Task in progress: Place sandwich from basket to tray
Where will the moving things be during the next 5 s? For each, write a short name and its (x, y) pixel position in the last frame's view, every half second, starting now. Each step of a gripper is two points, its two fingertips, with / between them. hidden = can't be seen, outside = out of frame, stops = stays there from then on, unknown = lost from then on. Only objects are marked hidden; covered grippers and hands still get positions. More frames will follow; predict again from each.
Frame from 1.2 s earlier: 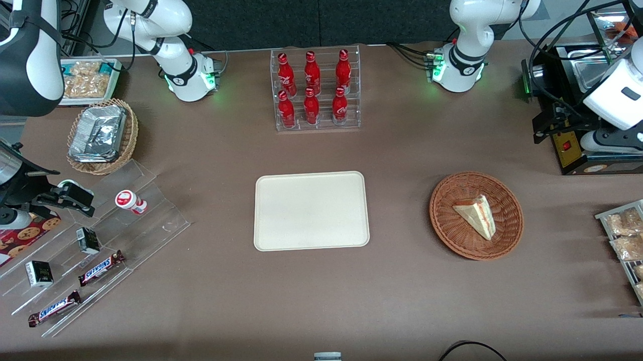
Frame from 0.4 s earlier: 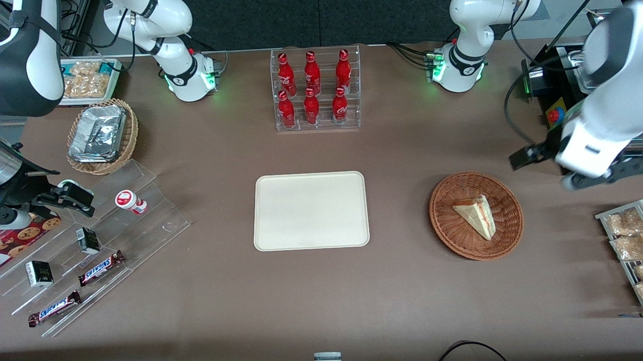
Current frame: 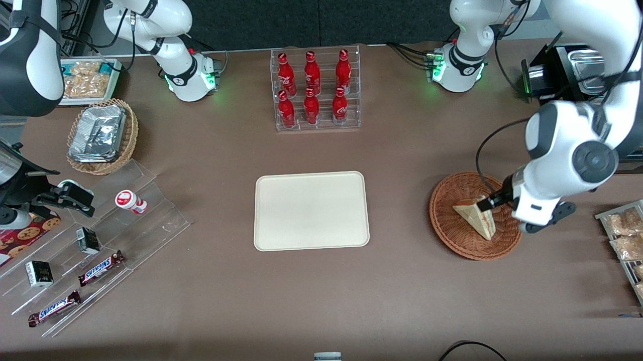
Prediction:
wrapped triangular sandwich: (477, 216) (477, 216) (477, 216) (453, 211) (428, 206) (406, 202) hidden (310, 208) stops
gripper: (483, 204)/(510, 189) (479, 217)/(501, 202) (470, 223)/(490, 209) (473, 222)/(482, 216) (473, 214)/(480, 211) (386, 188)/(392, 188) (323, 186)/(329, 186) (310, 201)/(315, 201) (311, 207)/(317, 208) (303, 207)/(326, 209) (350, 203)/(383, 204)

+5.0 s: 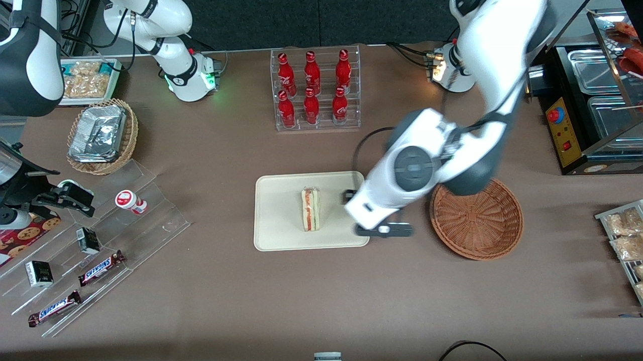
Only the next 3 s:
gripper: (350, 203)/(383, 204) (439, 195)/(472, 198) (509, 166)/(545, 171) (536, 141)/(579, 145) (538, 138)/(583, 140) (521, 135)/(568, 137) (526, 136)/(573, 138)

